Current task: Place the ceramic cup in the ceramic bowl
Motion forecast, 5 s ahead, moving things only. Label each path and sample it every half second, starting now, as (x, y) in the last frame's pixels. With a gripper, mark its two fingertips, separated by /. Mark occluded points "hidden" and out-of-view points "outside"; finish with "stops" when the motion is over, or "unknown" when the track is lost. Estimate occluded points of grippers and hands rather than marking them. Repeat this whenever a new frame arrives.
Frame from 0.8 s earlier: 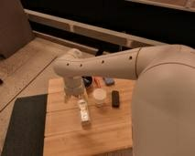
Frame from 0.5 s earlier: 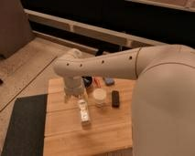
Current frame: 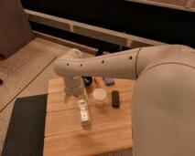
robot's right gripper: (68, 103)/(87, 101) (68, 103)/(87, 101) (68, 103)/(87, 101) (68, 102)/(87, 100) (69, 90)/(87, 87) (73, 85)/(91, 82) (75, 89)/(93, 86) (81, 91)/(98, 90) (82, 95)/(99, 94) (84, 99)/(100, 99) (93, 99)/(97, 99)

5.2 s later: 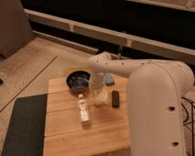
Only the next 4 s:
white ceramic cup: (100, 97) (97, 81) (94, 72) (85, 75) (80, 77) (80, 78) (80, 78) (80, 78) hidden
robot's right gripper: (94, 97)/(96, 97) (91, 81)/(92, 81) (88, 73)/(89, 73) (81, 76)/(82, 75) (75, 80)/(76, 79) (70, 82)/(80, 78) (68, 82)/(84, 76) (67, 81)/(83, 75) (61, 74)/(78, 69)

